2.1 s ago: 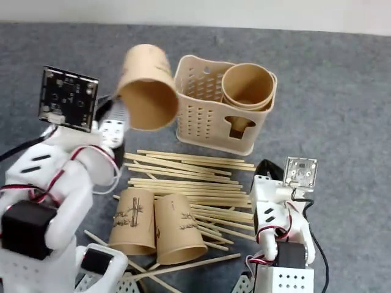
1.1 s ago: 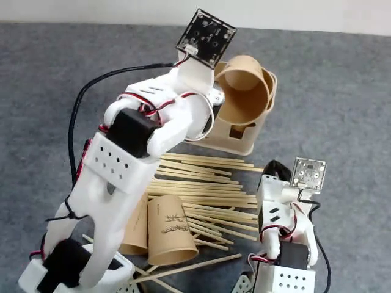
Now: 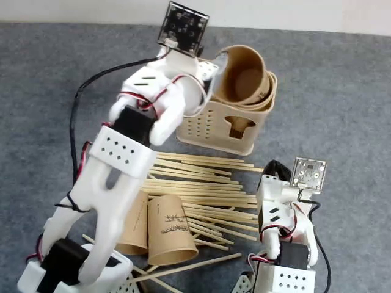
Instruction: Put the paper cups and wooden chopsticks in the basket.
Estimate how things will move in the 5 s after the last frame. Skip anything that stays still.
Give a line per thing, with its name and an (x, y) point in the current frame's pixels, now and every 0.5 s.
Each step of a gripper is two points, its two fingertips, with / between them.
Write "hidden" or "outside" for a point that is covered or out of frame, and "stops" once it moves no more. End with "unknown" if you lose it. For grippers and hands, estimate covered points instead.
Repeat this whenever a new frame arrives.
brown paper cup: (242, 76) (257, 80) (248, 87) stops
brown paper cup: (171, 230) (171, 230) (171, 230) (171, 230) (171, 230) (171, 230) (166, 230) (159, 221) (158, 217) (161, 180) (179, 126)
brown paper cup: (128, 222) (128, 222) (128, 222) (128, 222) (128, 222) (128, 222) (122, 220) (99, 218) (90, 218) stops
left gripper: (219, 51)/(227, 54) (238, 57)/(257, 63) (224, 68)/(250, 79) (184, 139)/(205, 154) (169, 187)/(182, 205) (167, 232)/(170, 254) (166, 236)/(170, 259) (158, 226)/(160, 234) (148, 208)/(152, 214) (141, 169)/(145, 173) (153, 111)/(158, 114)

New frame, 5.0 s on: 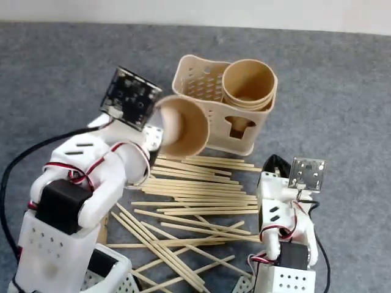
brown paper cup: (179, 126) (210, 105) (241, 85) (260, 72) (258, 77) (249, 82) stops
left gripper: (153, 111)/(158, 114) (183, 88)/(188, 91) (214, 65)/(219, 67) (231, 52)/(240, 56) (222, 55)/(242, 62) (201, 49)/(222, 54) (148, 90)/(170, 98) (53, 140)/(73, 146) (35, 187)/(55, 190) (51, 220)/(71, 226) (56, 231)/(70, 240)

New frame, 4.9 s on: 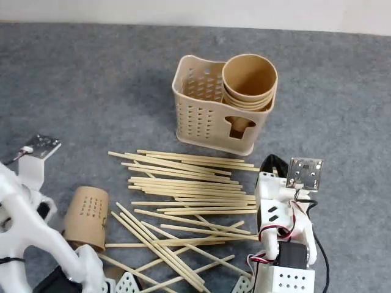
brown paper cup: (87, 219) (87, 219) (92, 204) (97, 191) (103, 183) (106, 176) (103, 162) (139, 136) (201, 100) (250, 90) (253, 81)
left gripper: (55, 230)/(71, 240) (60, 234)/(65, 239) (66, 213)/(71, 218) (76, 190)/(81, 196) (96, 171)/(100, 176) (104, 161)/(107, 167) (90, 150)/(95, 154) (118, 126)/(123, 130) (172, 89)/(177, 93) (222, 78)/(227, 83) (226, 70)/(233, 76)

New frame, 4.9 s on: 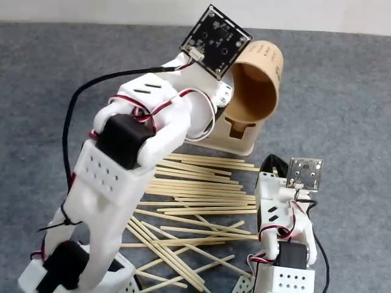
brown paper cup: (249, 82) (249, 82) (249, 82) (249, 82) (249, 82) (249, 91) (248, 92) (248, 89) stops
brown paper cup: (255, 81) (245, 82) (251, 74) (253, 73) (250, 79) (249, 88) (249, 89) (249, 87) stops
left gripper: (227, 70)/(232, 75) (223, 68)/(236, 78) (230, 51)/(246, 57) (234, 32)/(251, 34) (236, 62)/(247, 67) (242, 92)/(249, 97) (219, 117)/(225, 123) (189, 142)/(195, 150) (159, 167)/(164, 176) (169, 182)/(172, 201) (185, 187)/(188, 208)

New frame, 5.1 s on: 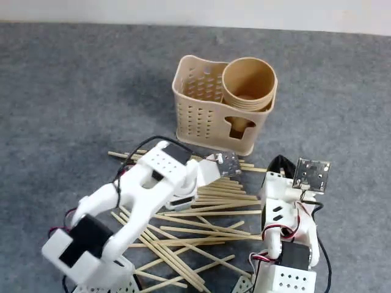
wooden chopstick: (188, 190) (188, 190) (183, 183) (173, 180) (169, 168) (162, 105) (160, 52) (191, 43) (211, 71) (202, 80) (198, 81)
wooden chopstick: (189, 203) (186, 198) (178, 187) (167, 182) (164, 171) (158, 109) (159, 58) (188, 52) (193, 89) (196, 100) (196, 101)
left gripper: (188, 187)/(191, 208) (188, 189)/(190, 200) (176, 184)/(178, 189) (162, 181)/(163, 186) (153, 172)/(155, 176) (152, 110)/(156, 114) (157, 51)/(164, 51) (185, 27)/(195, 28) (189, 41)/(208, 43) (152, 59)/(174, 61) (96, 93)/(120, 93)

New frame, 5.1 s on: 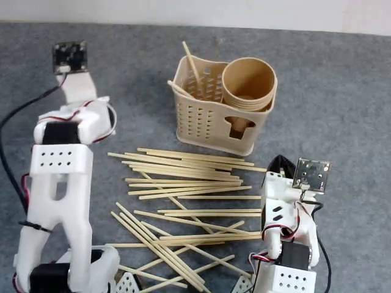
left gripper: (85, 101)/(108, 100) (78, 113)/(100, 110) (70, 126)/(92, 121) (63, 131)/(84, 125) (61, 133)/(82, 125) stops
right gripper: (278, 156)/(282, 156) (249, 171)/(254, 169) (221, 186)/(225, 183) (190, 225)/(195, 218) (181, 241)/(187, 228) (176, 246)/(183, 233) (178, 246)/(185, 233) (184, 240)/(193, 224) (186, 238)/(195, 223) (188, 232)/(194, 221) (191, 223)/(196, 215)

